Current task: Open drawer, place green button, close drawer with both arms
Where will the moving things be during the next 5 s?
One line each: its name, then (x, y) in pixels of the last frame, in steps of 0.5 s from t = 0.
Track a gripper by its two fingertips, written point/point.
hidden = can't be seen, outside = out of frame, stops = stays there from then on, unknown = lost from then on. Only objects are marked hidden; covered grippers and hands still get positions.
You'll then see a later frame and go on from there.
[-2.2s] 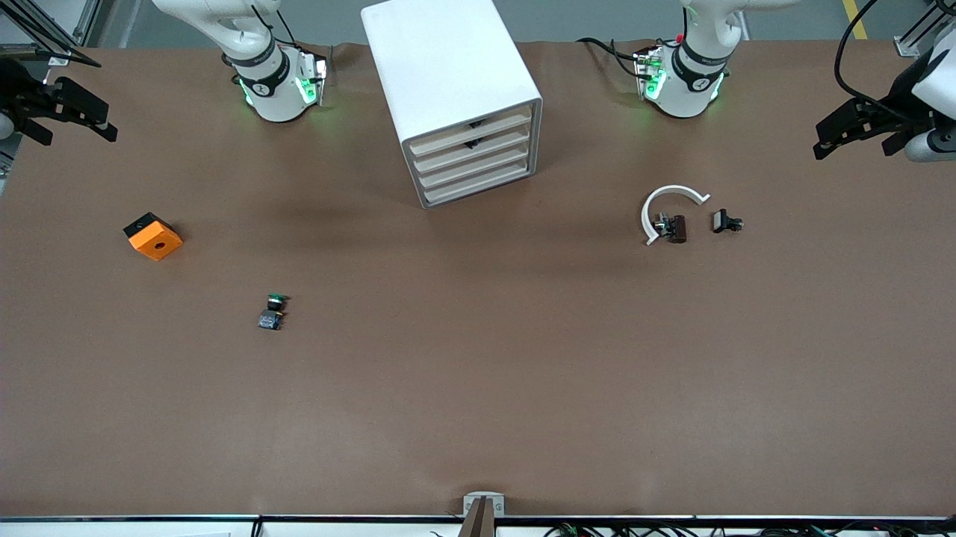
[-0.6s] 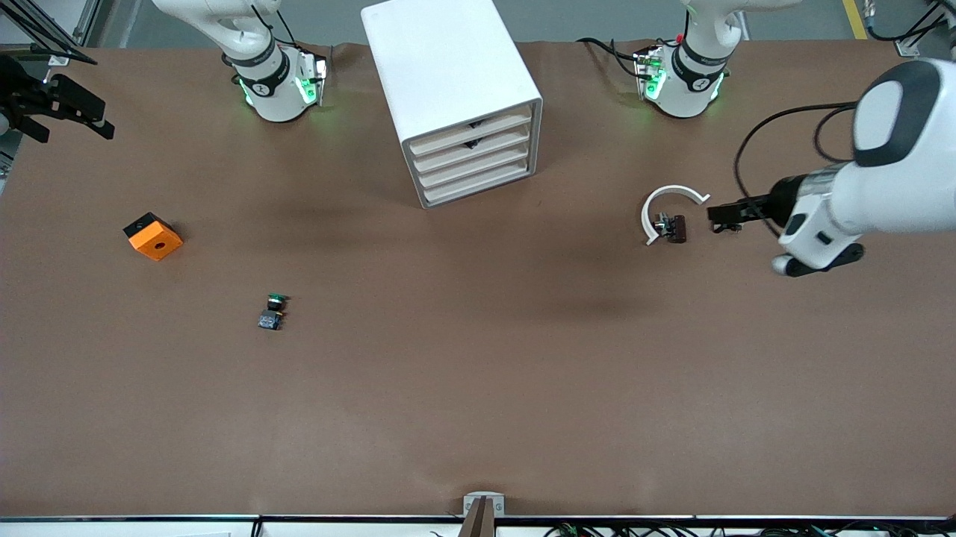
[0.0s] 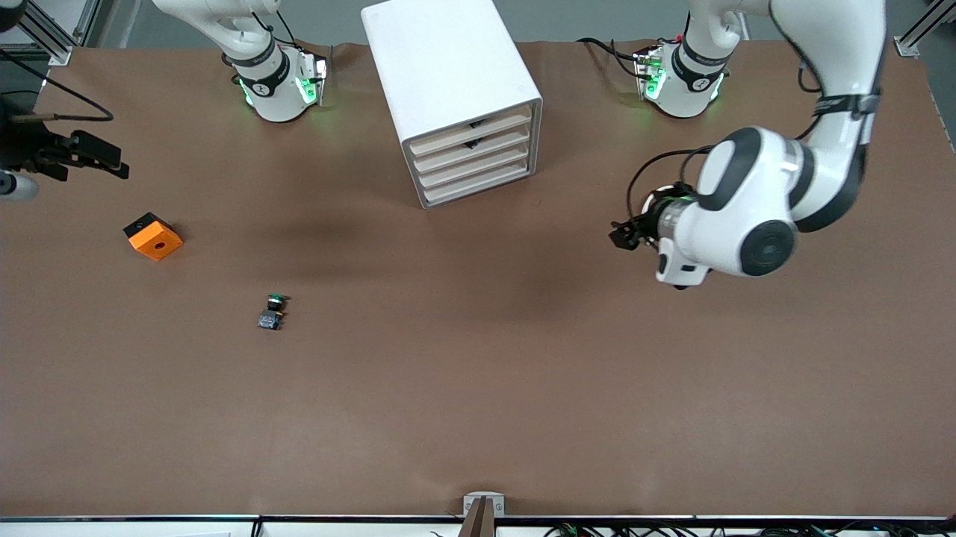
green button: (272, 312) (272, 312) (272, 312) (272, 312) (272, 312) (272, 312) (272, 312) (272, 312) (284, 299) (296, 286) (355, 255)
white drawer: (465, 137) (465, 137) (465, 137) (465, 137) (465, 137) (465, 137) (465, 137) (465, 137) (472, 158) (480, 178) (482, 186)
robot's left gripper: (616, 225)/(653, 197) (557, 223)/(578, 187) (525, 215)/(527, 178) (519, 216)/(515, 180) (508, 208)/(503, 174) (500, 187)/(496, 164) (492, 174)/(489, 157) (490, 167)/(490, 163) (505, 202)/(505, 198) (507, 218)/(505, 211) (516, 244)/(512, 218)
robot's right gripper: (69, 174)/(125, 172) (74, 207)/(125, 209) (100, 239)/(147, 246) (150, 274)/(191, 283) (203, 305)/(241, 314) (237, 311)/(273, 322) (250, 314)/(285, 325) (254, 315)/(286, 325) (264, 318)/(279, 323) (266, 300)/(281, 306) (345, 258)/(360, 268)

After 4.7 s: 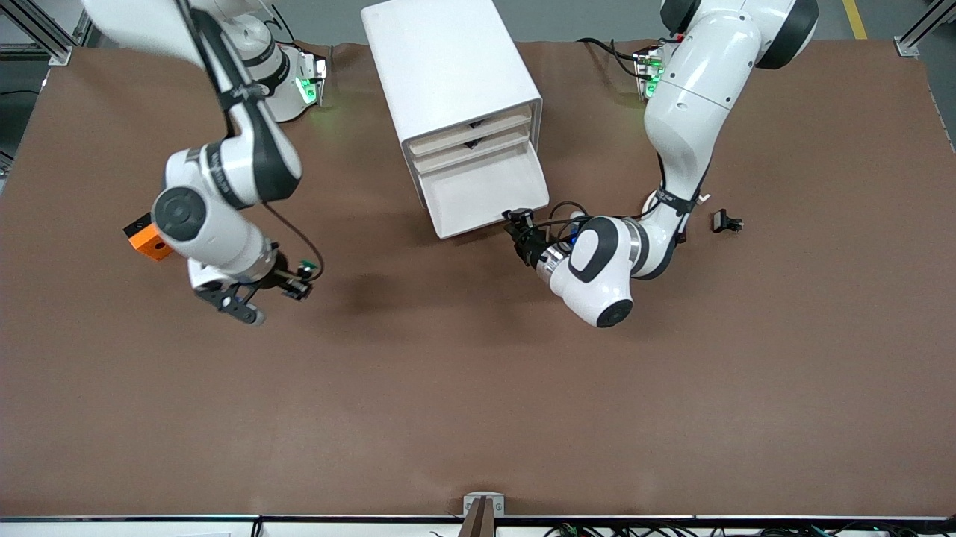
green button: (300, 280) (387, 239) (442, 199) (471, 187) (489, 195) (497, 198) stops
robot's left gripper: (507, 226)/(505, 213) (529, 262)/(524, 226) (573, 281)/(568, 233) (630, 263)/(646, 213) (640, 238)/(682, 207) (587, 258)/(629, 239) (542, 253)/(579, 237) (532, 247)/(568, 233) (533, 244)/(568, 230) (533, 244)/(569, 230) (519, 236)/(554, 220)
robot's right gripper: (290, 284)/(305, 292) (373, 243)/(387, 254) (430, 201)/(442, 214) (463, 188)/(474, 199) (480, 201)/(491, 212) (485, 202)/(495, 213) (486, 198)/(497, 211) (488, 198)/(498, 211) (484, 190)/(503, 214) (467, 180)/(502, 204) (361, 205)/(411, 217)

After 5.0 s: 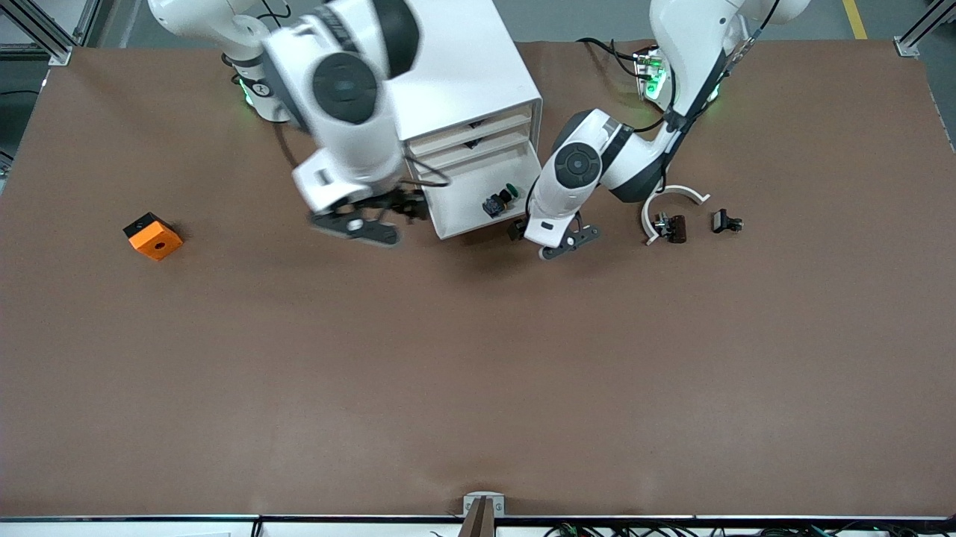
green button: (499, 200) (499, 200) hidden hidden (481, 157) stops
white drawer: (482, 186) (481, 181) (468, 146) (466, 142) stops
robot's left gripper: (520, 236)/(554, 220) (507, 221)/(542, 208) (492, 185)/(526, 173) (486, 179)/(520, 164) (505, 220)/(540, 200) (589, 273)/(625, 245) (728, 284)/(770, 255) (815, 262)/(870, 245) (856, 229)/(917, 215) (834, 185)/(902, 175) (821, 148)/(886, 141)
robot's right gripper: (362, 205)/(412, 217) (172, 229)/(230, 229) (71, 209)/(128, 213) (51, 205)/(107, 208) (42, 203)/(101, 206) (23, 176)/(86, 178) (17, 168)/(81, 170) (31, 161)/(92, 163) stops

